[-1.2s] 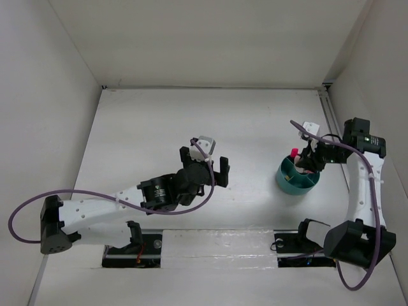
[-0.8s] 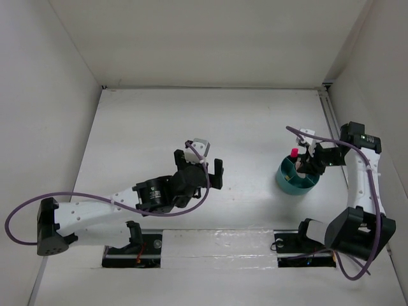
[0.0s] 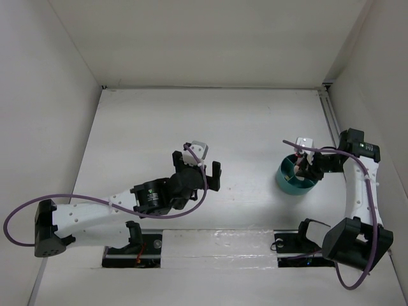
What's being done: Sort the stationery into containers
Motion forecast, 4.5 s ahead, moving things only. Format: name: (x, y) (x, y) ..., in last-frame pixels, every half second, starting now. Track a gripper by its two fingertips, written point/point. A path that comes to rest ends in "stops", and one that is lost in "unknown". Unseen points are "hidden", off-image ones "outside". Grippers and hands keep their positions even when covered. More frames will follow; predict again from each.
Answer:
pale pink eraser: (300, 173) (301, 176) (302, 179) (302, 180) stops
robot's left gripper: (195, 162)/(220, 170) (195, 163)/(220, 171) (197, 163)/(222, 172) (199, 165)/(223, 175) (199, 165)/(223, 176) (194, 163)/(219, 172) (168, 154)/(196, 149) (131, 161)/(157, 151) (126, 153)/(152, 142) (112, 158)/(137, 147)
robot's right gripper: (296, 174)/(297, 167) (296, 174)/(298, 167) (298, 179)/(300, 172) (298, 181)/(299, 175) (298, 187)/(300, 173) (298, 184)/(305, 161) (301, 146)/(321, 128) (335, 130)/(372, 126) (334, 173)/(376, 175) (333, 180)/(374, 182)

